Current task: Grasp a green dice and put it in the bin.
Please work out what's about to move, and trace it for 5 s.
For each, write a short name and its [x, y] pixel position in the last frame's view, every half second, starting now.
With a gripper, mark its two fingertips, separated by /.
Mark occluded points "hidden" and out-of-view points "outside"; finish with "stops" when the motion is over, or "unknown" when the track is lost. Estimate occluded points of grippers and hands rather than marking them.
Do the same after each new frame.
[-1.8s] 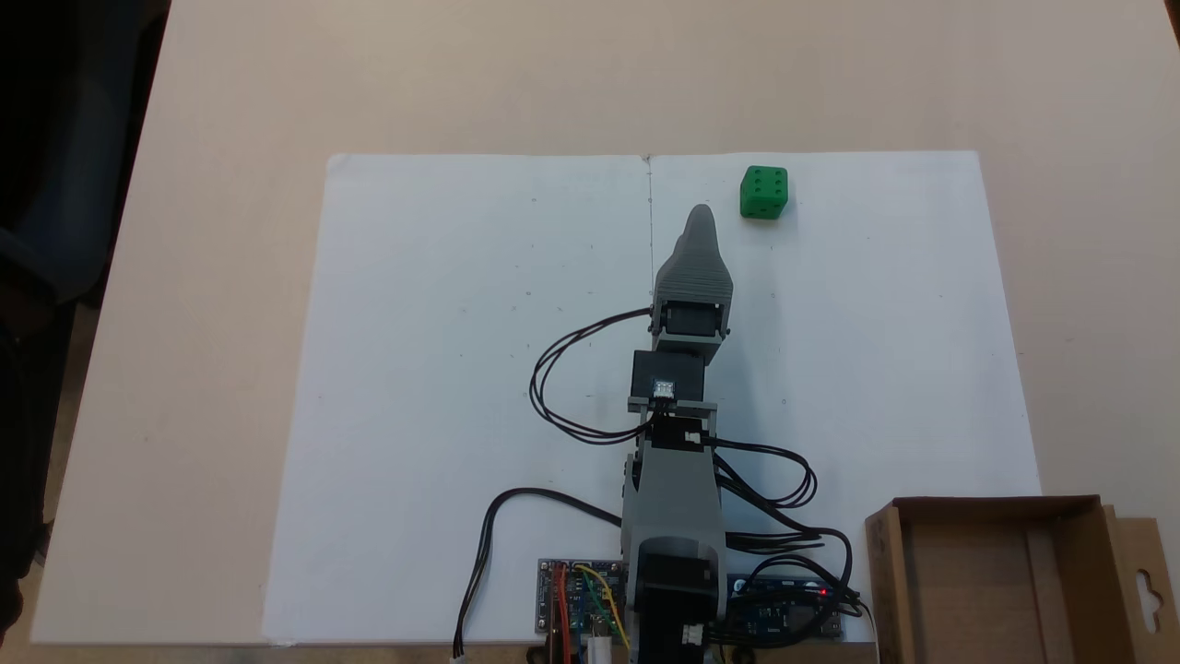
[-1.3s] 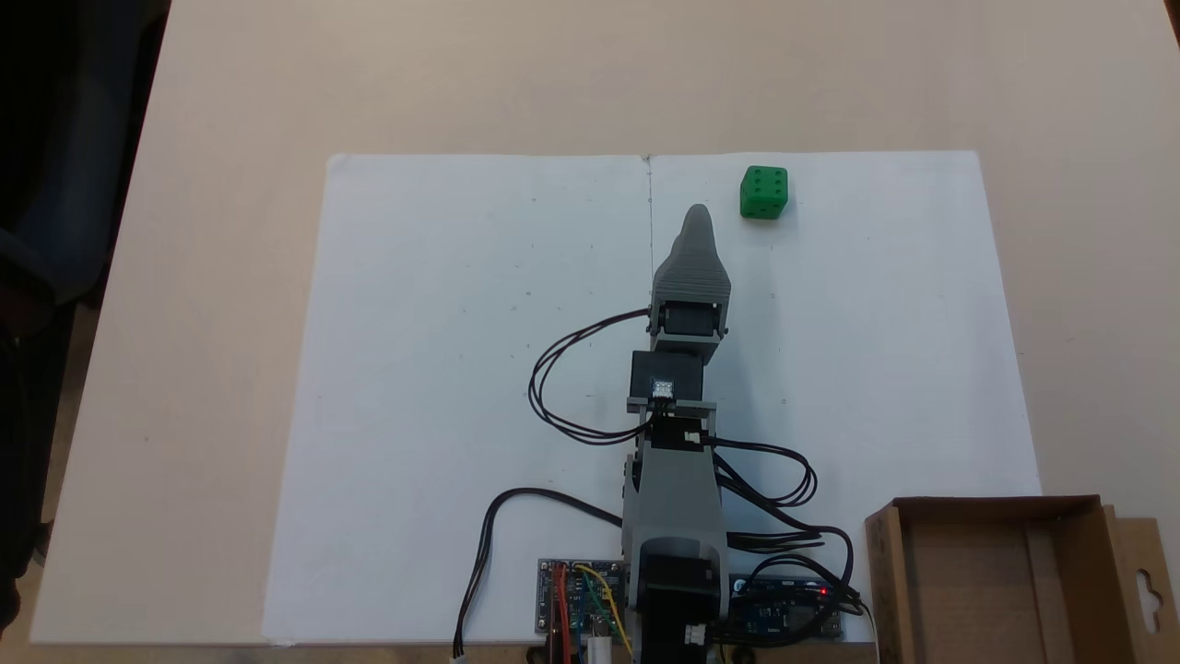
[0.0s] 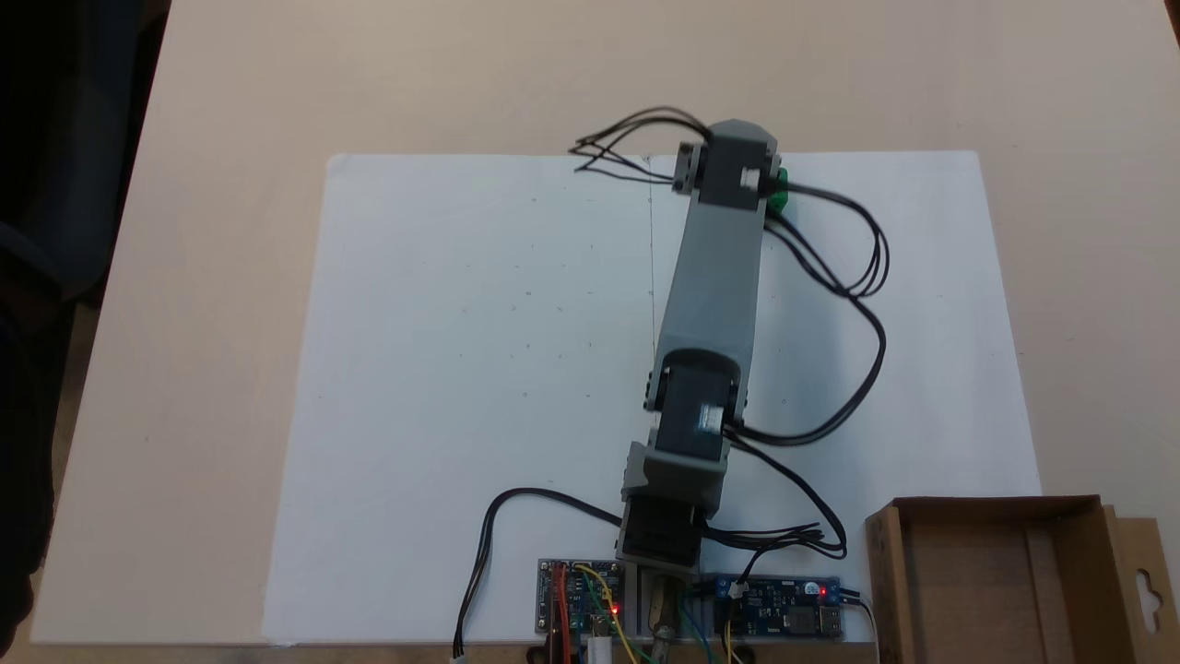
gripper: [740, 29]/[729, 102] [794, 19]/[772, 89] [819, 45]/[783, 105] [834, 54]/[796, 109] [820, 81]/[782, 132] [821, 79]/[783, 129] [810, 76]/[775, 125] [810, 77]/[774, 126] [804, 87]/[774, 128] [803, 88]/[776, 125] [802, 98]/[782, 124]

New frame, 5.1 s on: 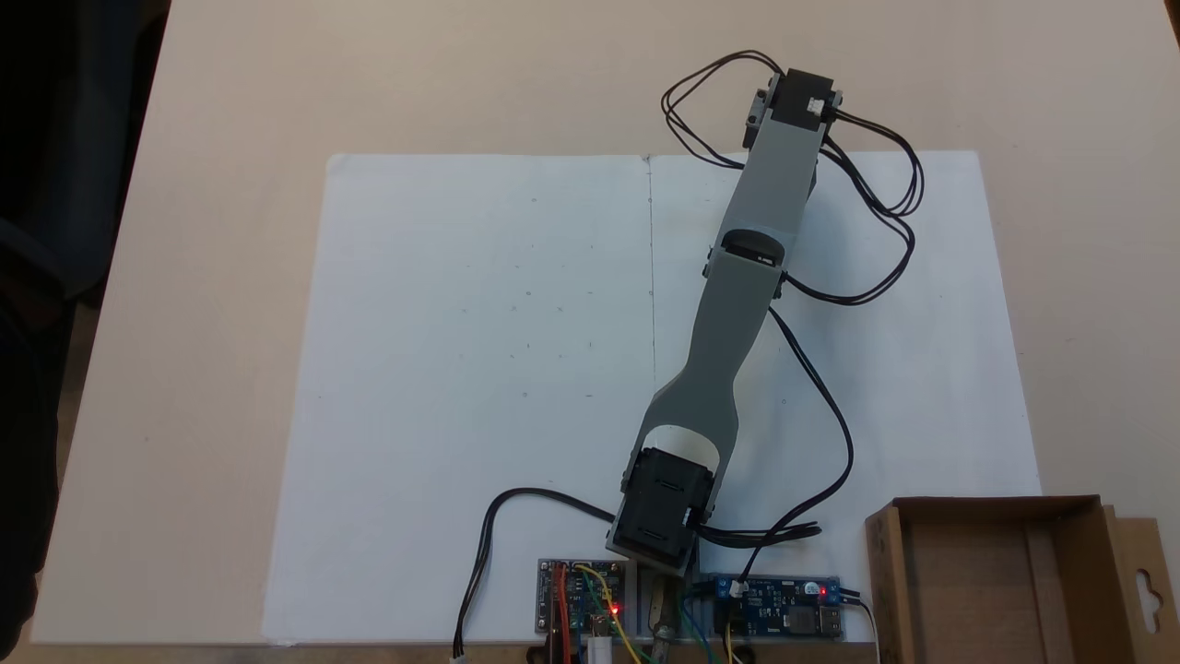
gripper: [801, 98]/[781, 124] [821, 79]/[801, 106] [967, 40]/[936, 73] outside/[1133, 233] outside outside outside/[1167, 586] outside outside/[1175, 250] [860, 8]/[828, 81] [708, 133]/[697, 193]

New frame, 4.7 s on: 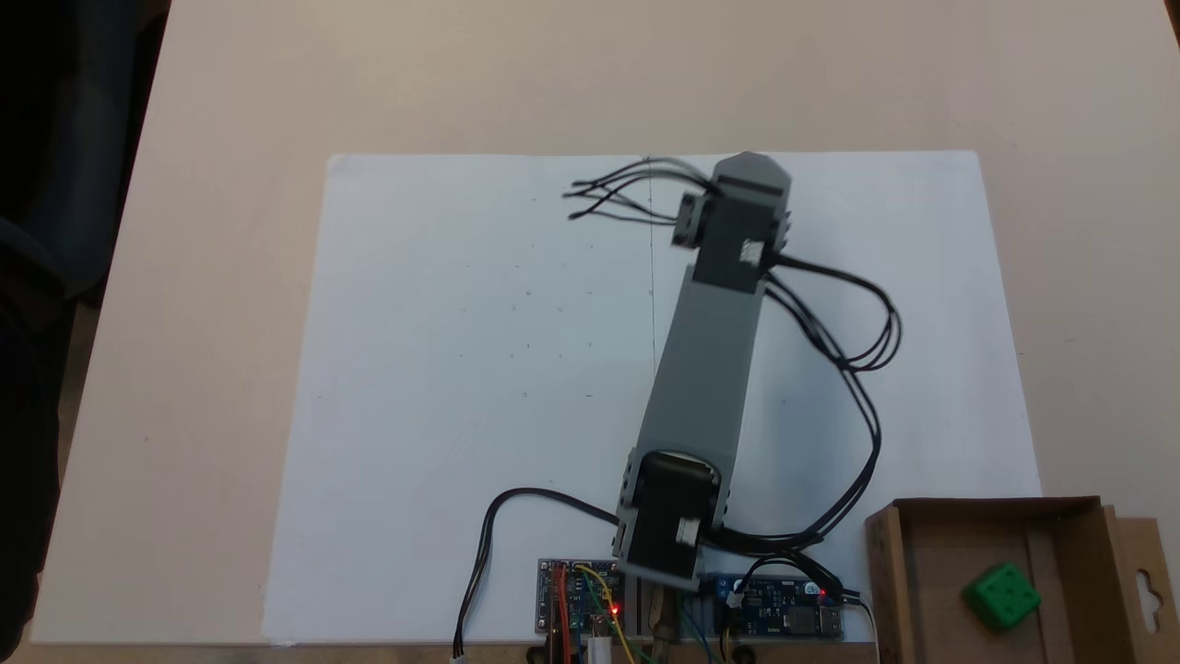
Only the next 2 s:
gripper: [767, 57]/[749, 126] [687, 172]/[679, 227] [673, 219]/[666, 262] [674, 210]/[667, 237] [681, 209]/[673, 221]

